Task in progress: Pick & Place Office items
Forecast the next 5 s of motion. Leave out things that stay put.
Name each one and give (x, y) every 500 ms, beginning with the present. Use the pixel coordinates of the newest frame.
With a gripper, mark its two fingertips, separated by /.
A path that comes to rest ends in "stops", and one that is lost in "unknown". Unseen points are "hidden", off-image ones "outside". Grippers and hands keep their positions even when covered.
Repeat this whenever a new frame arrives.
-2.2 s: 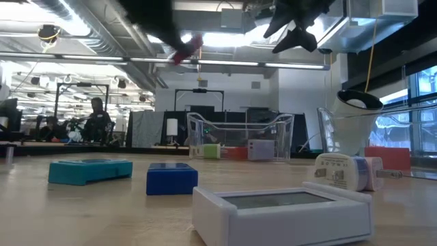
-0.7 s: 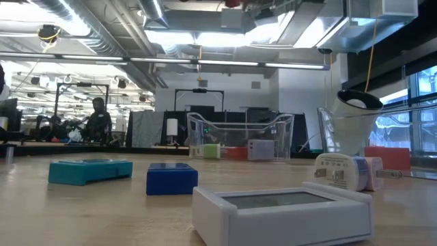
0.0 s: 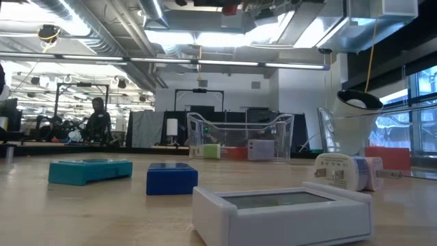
red digital timer: (231, 6) (230, 8) (230, 7) (227, 7) (228, 5) (279, 19) (356, 59) (413, 117) (412, 148) (395, 148) (371, 158)
robot's left gripper: (230, 4)/(240, 2) (229, 6)/(240, 4) (231, 3)/(241, 3) (228, 4)/(239, 3) (228, 3)/(241, 2) (217, 18)/(237, 13) (216, 22)/(236, 16) (216, 22)/(236, 16) (216, 23)/(236, 15) (233, 40)/(252, 23) (185, 81)/(205, 55)
robot's right gripper: outside outside outside/(236, 7) outside/(233, 2) outside/(235, 0) (279, 14)/(281, 17) (357, 54)/(357, 57) (415, 110)/(414, 113) (415, 143)/(415, 146) (395, 141)/(395, 145) (407, 136)/(406, 147)

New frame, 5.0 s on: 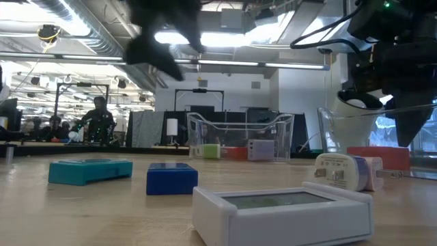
red digital timer: (371, 158) (371, 158) (371, 158) (371, 158) (371, 158) (371, 158) (364, 158) stops
teal digital timer: hidden hidden hidden (2, 178) (2, 178) (4, 178) (97, 117) (178, 87) (229, 63) (254, 30) (259, 20)
robot's left gripper: (185, 81)/(205, 55) (15, 44)/outside outside (10, 152)/outside outside outside (86, 135)/(64, 138) (190, 85)/(186, 87) (227, 79)/(236, 79) (256, 25)/(267, 18) (256, 27)/(267, 21)
robot's right gripper: (407, 136)/(406, 147) (408, 136)/(403, 147) (408, 135)/(403, 147) (403, 132)/(398, 145) (404, 132)/(396, 144) (392, 132)/(390, 144) (380, 121)/(386, 139) (331, 81)/(341, 109) (292, 21)/(294, 55) (286, 4)/(284, 39) outside/(270, 4)

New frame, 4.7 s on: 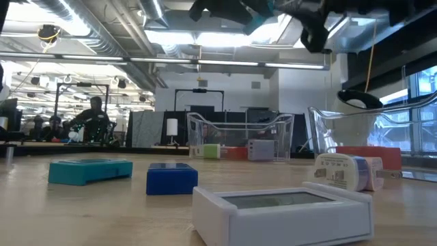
teal digital timer: (260, 17) (259, 22) (259, 25) (260, 26) (280, 35) (355, 59) (402, 88) (412, 115) (423, 143) (426, 156) (427, 166)
robot's left gripper: (257, 24)/(269, 17) (256, 27)/(267, 21) (259, 29)/(269, 26) (260, 29)/(269, 26) (261, 23)/(276, 18) (255, 42)/(275, 27) (182, 105)/(197, 89) (126, 128)/(150, 116) (95, 135)/(130, 125) (65, 167)/(102, 165) (79, 171)/(120, 165)
robot's right gripper: outside/(276, 9) outside/(274, 19) (259, 10)/(266, 37) (258, 21)/(262, 34) (267, 29)/(269, 34) (371, 54)/(369, 60) (422, 101)/(419, 104) (435, 144)/(432, 145) (424, 145)/(420, 147) (422, 144)/(412, 148) (419, 143)/(410, 147)

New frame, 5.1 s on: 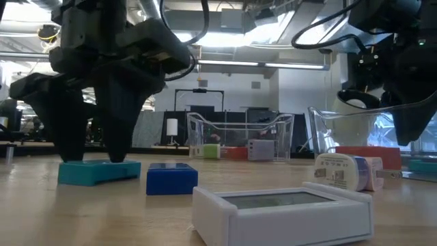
teal digital timer: (99, 172) (107, 172) (116, 171) (133, 161) (187, 110) (230, 70) (246, 53) (259, 40) (266, 44) (333, 65) (415, 91)
robot's left gripper: (76, 171)/(117, 165) (90, 168)/(137, 152) (101, 189)/(146, 180) (94, 189)/(117, 189) (171, 123)/(189, 114) (242, 55)/(258, 46) (250, 51)/(265, 43) (253, 50)/(268, 41) (252, 49)/(268, 40) (255, 67)/(282, 42) (235, 91)/(264, 65)
robot's right gripper: (416, 142)/(407, 147) (412, 140)/(403, 146) (411, 140)/(403, 146) (410, 140)/(402, 146) (393, 122)/(388, 132) (300, 35)/(307, 58) (268, 19)/(279, 51) (252, 33)/(262, 54) (257, 42)/(259, 47) (318, 53)/(318, 59) (421, 97)/(420, 100)

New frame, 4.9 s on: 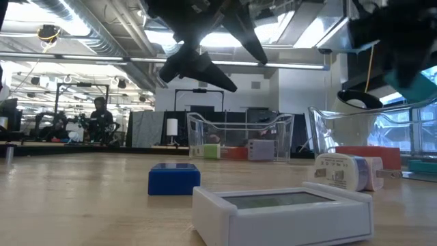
teal digital timer: (412, 85) (429, 117) (432, 137) (432, 146) stops
blue rectangular box: (174, 179) (174, 179) (174, 179) (179, 179) (167, 176) (141, 170) (136, 169) (136, 169) (136, 169) (156, 144) (208, 83)
robot's left gripper: (238, 90)/(267, 64) (227, 88)/(257, 58) (205, 82)/(238, 47) (187, 123)/(230, 86) (183, 165)/(231, 137) (138, 143)/(177, 140) (144, 114)/(184, 106) (99, 137)/(159, 131) (108, 167)/(165, 165) (119, 173)/(160, 175) (189, 115)/(213, 109)
robot's right gripper: (405, 87)/(404, 91) outside outside/(436, 133) (426, 116)/(413, 125) (415, 102)/(395, 112) (416, 85)/(397, 96) (334, 5)/(329, 28) (328, 2)/(323, 25) stops

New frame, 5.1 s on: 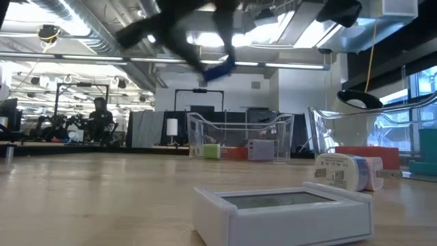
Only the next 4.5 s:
teal digital timer: (432, 146) (432, 146) (432, 146) (432, 146) (432, 146) (432, 146) (431, 146) (425, 150) (412, 165) (412, 165)
blue rectangular box: (218, 70) (261, 23) (279, 13) (309, 22) (350, 36) (388, 57) (415, 109) (423, 143) (417, 154) (417, 154)
robot's left gripper: (208, 85)/(231, 76) (264, 15)/(284, 9) (280, 17)/(297, 14) (283, 13)/(300, 12) (285, 11)/(306, 5) (312, 26)/outside (342, 46)/outside (262, 157)/(375, 113) (231, 198)/(279, 220) (240, 222)/outside
robot's right gripper: outside/(321, 21) outside/(302, 9) outside/(294, 21) (288, 2)/(290, 17) (296, 12)/(297, 19) (392, 49)/(390, 54) (417, 96)/(412, 100) (407, 94)/(400, 101) (413, 87)/(401, 101) (413, 87)/(401, 101)

